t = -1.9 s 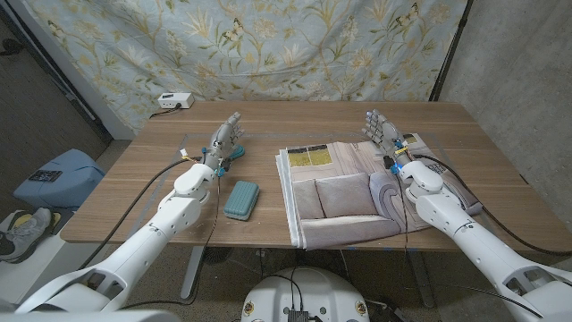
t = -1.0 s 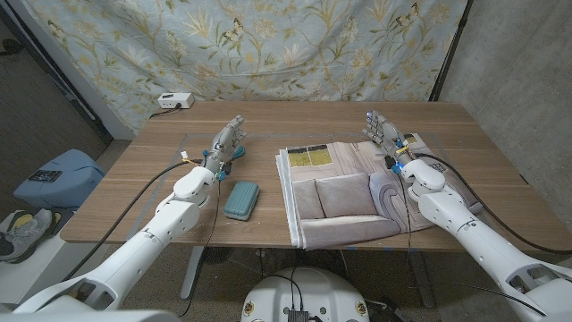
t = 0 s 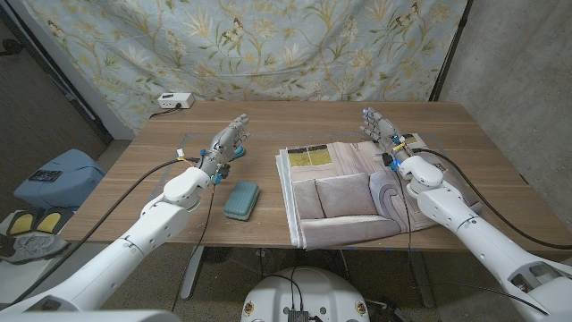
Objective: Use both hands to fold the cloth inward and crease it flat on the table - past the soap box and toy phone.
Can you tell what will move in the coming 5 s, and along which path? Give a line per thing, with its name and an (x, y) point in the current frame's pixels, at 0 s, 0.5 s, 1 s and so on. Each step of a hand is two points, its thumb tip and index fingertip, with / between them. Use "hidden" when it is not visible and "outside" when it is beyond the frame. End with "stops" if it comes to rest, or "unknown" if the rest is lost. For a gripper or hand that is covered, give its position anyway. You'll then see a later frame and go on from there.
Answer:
left robot hand: (241, 124)/(247, 115) (247, 128)/(250, 119) (257, 135)/(260, 124) (269, 140)/(274, 128) (279, 146)/(285, 131) (287, 155)/(293, 138) (296, 165)/(300, 145) (307, 174)/(307, 154) (312, 182)/(313, 163) (307, 191)/(318, 172) (316, 198)/(321, 181)
right robot hand: (365, 113)/(370, 108) (363, 111)/(367, 106) (363, 108)/(368, 103) (366, 105)/(369, 100) (368, 103)/(370, 98) (369, 103)/(371, 98) (372, 105)/(373, 100) (374, 107)/(376, 102) (379, 113)/(376, 107) (387, 115)/(382, 108) (391, 116)/(386, 109)

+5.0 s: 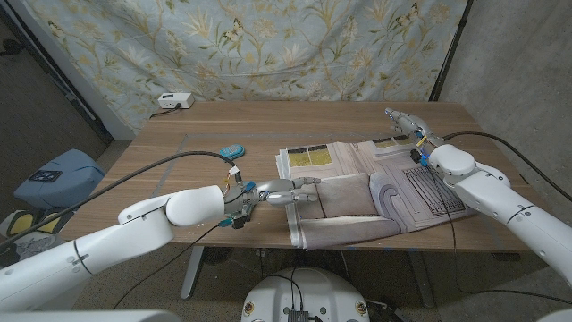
left robot hand: (316, 198)/(321, 181) (317, 206)/(322, 188) (318, 211)/(322, 195) (318, 216)/(323, 202) (320, 218)/(323, 206) (321, 221)/(324, 210) (323, 221)/(326, 213) (325, 220)/(329, 214) stops
right robot hand: (391, 116)/(386, 109) (397, 118)/(391, 110) (401, 119)/(395, 110) (406, 119)/(399, 110) (409, 116)/(400, 107) (413, 112)/(402, 104) (417, 113)/(404, 104) (420, 118)/(405, 110) (421, 122)/(406, 115) (424, 125)/(410, 119) (425, 127)/(411, 121)

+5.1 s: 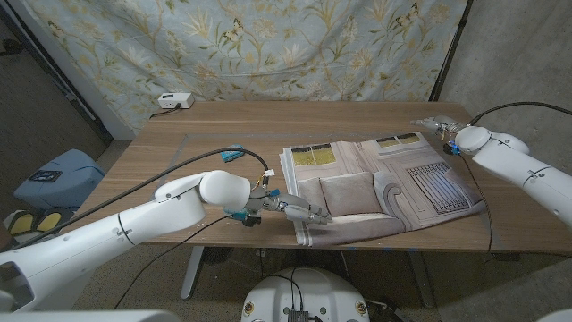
right robot hand: (425, 128)/(411, 122) (424, 131)/(410, 124) (422, 133)/(409, 126) (421, 135)/(407, 129) (419, 136)/(406, 130) (416, 137)/(402, 133) (413, 139)/(397, 136) (411, 139)/(394, 136) (408, 135)/(396, 131) (409, 136)/(396, 132) (409, 139)/(399, 137)

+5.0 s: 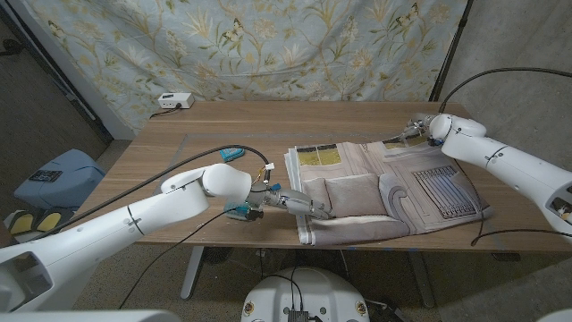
sofa-print cloth: (382, 191) (383, 190) (383, 190) (382, 190) (382, 189) (380, 187) (377, 184) (374, 182) (372, 180) (369, 178) (367, 175)
right robot hand: (409, 140)/(399, 138) (409, 140)/(402, 141) (407, 139)/(400, 141) (404, 137)/(399, 139) (401, 135)/(397, 138) (398, 132)/(395, 136) (392, 129)/(390, 133) (387, 126)/(386, 130) (382, 124)/(380, 128) (376, 121)/(374, 125) (370, 119)/(368, 123)

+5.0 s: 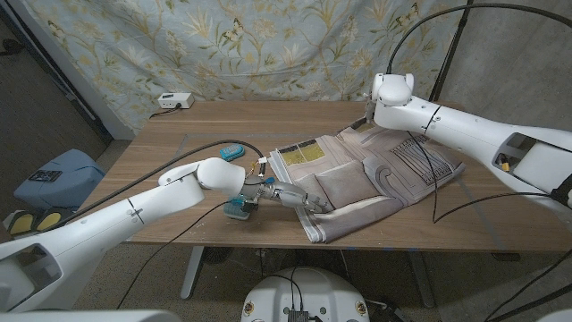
sofa-print cloth: (367, 175) (366, 173) (364, 170) (362, 168) (360, 167) (357, 166) (355, 165) (352, 164) (349, 164) (345, 164) (339, 163)
left robot hand: (322, 211)/(330, 209) (321, 207)/(329, 205) (321, 204)/(329, 203) (323, 203)/(331, 200) (323, 202)/(332, 199) (324, 201)/(334, 199) (324, 199)/(334, 197) stops
right robot hand: (370, 119)/(368, 123) (364, 117)/(362, 122) (357, 115)/(356, 120) (350, 115)/(348, 119) (348, 115)/(346, 119) (346, 116)/(344, 121) (341, 117)/(339, 122) (333, 118)/(332, 123) (325, 120)/(323, 125) (313, 123)/(311, 127) (301, 126)/(299, 130)

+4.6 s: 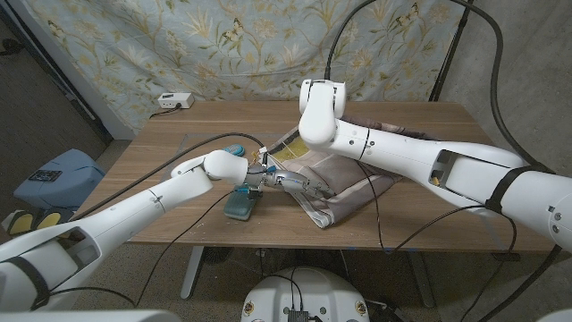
sofa-print cloth: (344, 164) (337, 163) (331, 162) (324, 162) (317, 162) (311, 162) (307, 161) stops
left robot hand: (323, 197)/(335, 194) (322, 195)/(334, 192) (321, 194)/(334, 190) (320, 192)/(333, 187) (319, 190)/(332, 184) (317, 187)/(330, 182) stops
right robot hand: (310, 123)/(308, 128) (298, 126)/(296, 131) (286, 129)/(284, 133) (277, 132)/(274, 136) (270, 135)/(267, 140) (264, 137)/(261, 142) (259, 140)/(256, 144) (256, 143)/(254, 147) stops

